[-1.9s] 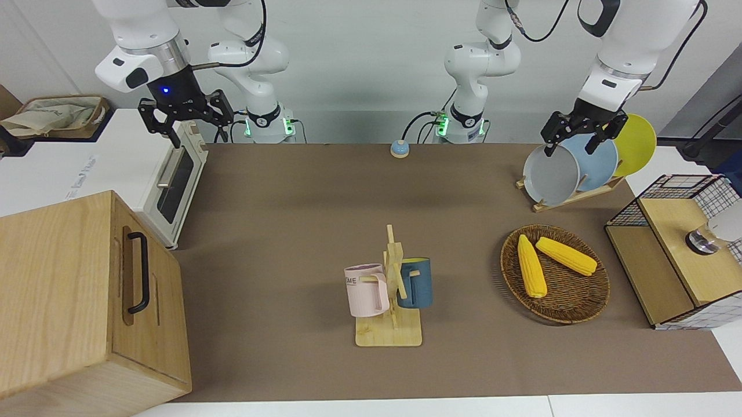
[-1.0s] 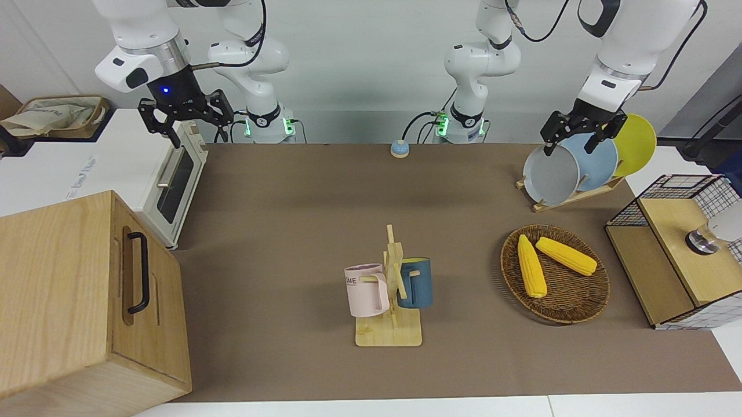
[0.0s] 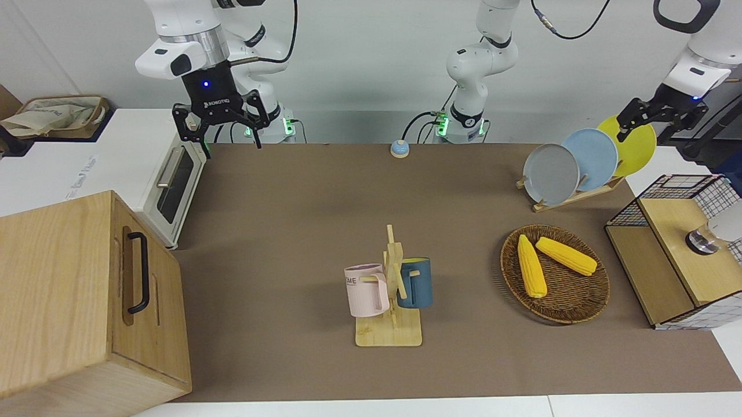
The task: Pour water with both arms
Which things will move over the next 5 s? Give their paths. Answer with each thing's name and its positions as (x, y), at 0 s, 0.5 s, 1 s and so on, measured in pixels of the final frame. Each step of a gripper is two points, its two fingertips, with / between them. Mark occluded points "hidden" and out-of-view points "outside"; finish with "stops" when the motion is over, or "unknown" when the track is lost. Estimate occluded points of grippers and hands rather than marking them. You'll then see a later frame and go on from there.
left gripper: (208, 158)/(259, 148) (236, 187)/(284, 173) (265, 216)/(309, 198) (287, 238)/(327, 219) (307, 256)/(344, 235) (324, 272)/(359, 249) (333, 280)/(362, 258) (336, 283)/(361, 263) (340, 284)/(360, 267) (342, 285)/(356, 271) (343, 287)/(353, 275)
right gripper: (620, 140)/(661, 141) (650, 146)/(688, 149) (681, 152)/(716, 157) (712, 171)/(737, 174) (724, 193)/(741, 189) (726, 209)/(740, 199) (721, 217)/(734, 204) (716, 222)/(729, 209) (712, 226)/(726, 214) (714, 229)/(725, 215) (715, 232)/(725, 216)

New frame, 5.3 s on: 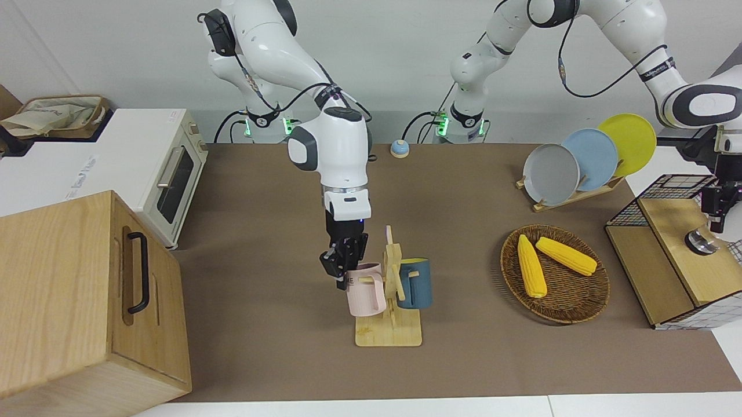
pink mug: (365, 290) (365, 288) (365, 287) (365, 286) (365, 286) (364, 286) (361, 286) (359, 286) (355, 285) (348, 284) (321, 280)
white bottle with metal cap: (727, 226) (728, 225) (729, 225) (730, 225) (731, 225) (733, 224) (736, 223) (738, 218) (739, 214) (740, 210) (739, 203)
left gripper: (343, 288)/(351, 277) (344, 288)/(352, 276) (345, 288)/(352, 275) (345, 287)/(352, 275) (345, 287)/(352, 275) (345, 287)/(352, 274) (343, 287)/(350, 274) (340, 287)/(347, 275) (336, 286)/(343, 274) (330, 285)/(337, 272) (303, 281)/(311, 269)
right gripper: (716, 233)/(725, 217) (718, 232)/(725, 216) (719, 232)/(726, 216) (720, 232)/(727, 215) (722, 231)/(729, 215) (725, 230)/(732, 214) (729, 229)/(734, 213) (732, 224)/(738, 208) (736, 219)/(740, 204) (737, 216)/(741, 201) (736, 211)/(740, 194)

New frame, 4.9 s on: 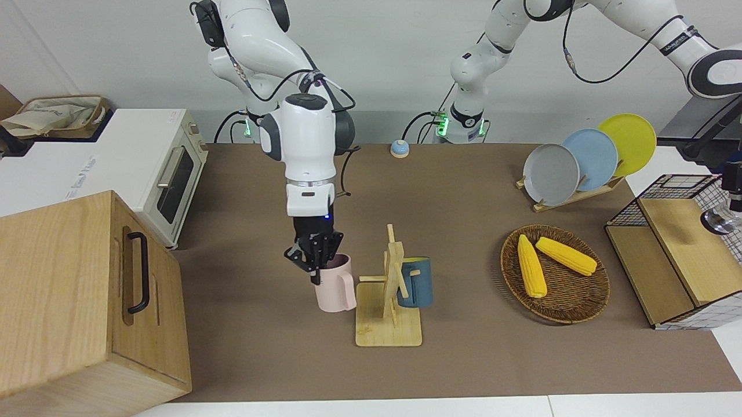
pink mug: (334, 283) (289, 269) (269, 226) (273, 180) (317, 162) (363, 146) (407, 149) (444, 164) (465, 175) (468, 187) (471, 196)
white bottle with metal cap: (740, 205) (737, 198) (733, 184) (711, 173) (667, 164) (621, 156) (582, 153) (567, 153) (560, 154) stops
left gripper: (317, 284)/(323, 272) (269, 269)/(278, 258) (247, 227)/(259, 215) (251, 180)/(263, 170) (296, 161)/(307, 151) (344, 145)/(354, 136) (386, 147)/(398, 139) (426, 161)/(436, 153) (449, 171)/(459, 166) (453, 185)/(463, 178) (456, 192)/(468, 187)
right gripper: (736, 212)/(741, 196) (734, 206)/(738, 190) (728, 192)/(734, 176) (695, 185)/(713, 166) (647, 176)/(670, 159) (598, 168)/(626, 152) (561, 163)/(587, 151) (547, 162)/(572, 151) (541, 163)/(566, 152) stops

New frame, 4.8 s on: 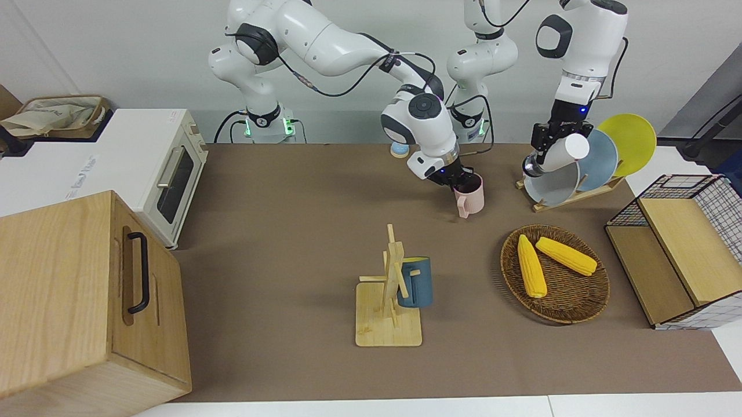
white bottle with metal cap: (559, 154) (559, 154) (559, 154) (558, 154) (546, 155) (524, 154) (504, 152) (494, 155) (490, 160) (490, 163) (489, 165)
left gripper: (454, 191)/(465, 185) (457, 194)/(472, 189) (456, 195)/(478, 191) (447, 192)/(482, 190) (428, 185)/(466, 183) (369, 187)/(408, 180) (295, 201)/(336, 191) (237, 206)/(281, 198) (199, 192)/(246, 187) (191, 180)/(238, 177) (185, 179)/(233, 176)
right gripper: (539, 163)/(565, 152) (539, 163)/(565, 152) (539, 163)/(565, 152) (538, 163)/(564, 152) (527, 163)/(554, 153) (505, 160)/(534, 152) (486, 157)/(516, 152) (476, 157)/(507, 154) (473, 160)/(504, 158) stops

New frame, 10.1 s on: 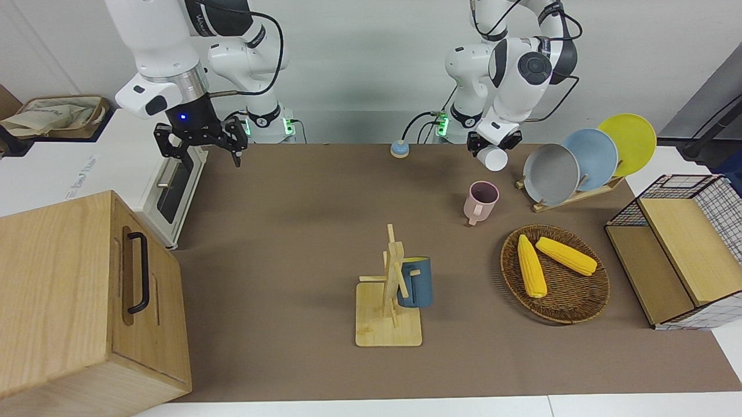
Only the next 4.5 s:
white bottle with metal cap: (490, 156) (493, 156) (518, 146) (552, 146) (598, 143) (665, 150) (715, 170) (733, 187) (731, 198) (727, 203)
right gripper: (474, 156)/(504, 153) (476, 157)/(507, 153) (500, 153)/(529, 145) (534, 156)/(560, 143) (579, 156)/(604, 139) (645, 166)/(669, 146) (697, 183)/(717, 164) (720, 195)/(735, 178) (716, 205)/(730, 187) (712, 212)/(727, 193)

